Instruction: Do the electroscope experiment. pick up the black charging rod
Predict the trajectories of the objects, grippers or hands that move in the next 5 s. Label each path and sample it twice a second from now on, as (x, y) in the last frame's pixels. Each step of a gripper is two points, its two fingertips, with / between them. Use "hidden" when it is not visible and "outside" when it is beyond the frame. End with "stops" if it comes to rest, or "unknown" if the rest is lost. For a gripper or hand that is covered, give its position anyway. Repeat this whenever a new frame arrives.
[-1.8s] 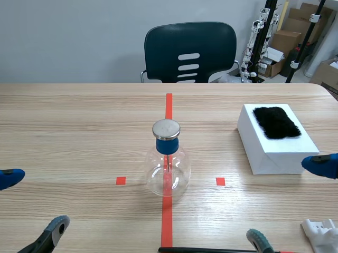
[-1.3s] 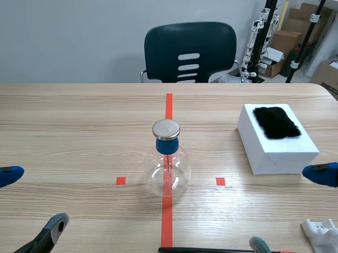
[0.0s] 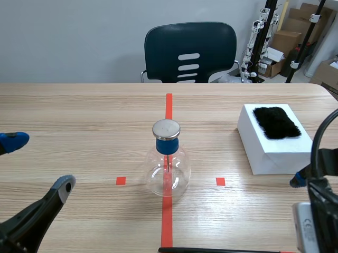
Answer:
left gripper: (28, 137)/(72, 178) (37, 141)/(78, 177) (46, 144)/(84, 177) (55, 148)/(90, 176) (62, 152)/(94, 186) (68, 156)/(98, 196) (72, 158)/(100, 202) stops
right gripper: (291, 183)/(288, 252) (290, 193)/(291, 252) (290, 202)/(295, 252) (289, 211)/(298, 252) (286, 216)/(296, 252) (284, 221)/(293, 252) (283, 225)/(292, 252) (281, 228)/(290, 252) (278, 232)/(287, 252) (279, 236)/(286, 252) (280, 245)/(285, 252)

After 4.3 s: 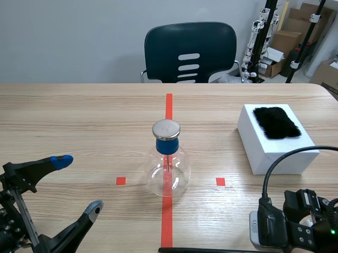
black charging rod: (231, 251) (231, 251) (233, 249) (234, 247) (235, 246) (234, 244) (242, 243) (251, 217) (276, 170) (256, 170) (244, 209)
white plastic rod holder: (324, 239) hidden hidden hidden hidden hidden hidden (328, 250) stops
right gripper: (278, 232)/(287, 252) (280, 242)/(285, 252) (281, 248)/(284, 252) (282, 252)/(283, 252) (282, 250)/(284, 252) (283, 248)/(284, 252) (297, 249)/(299, 250) (323, 226)/(324, 234) outside outside outside

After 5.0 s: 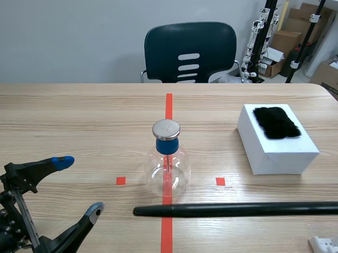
black charging rod: (244, 209) (244, 222) (244, 226) stops

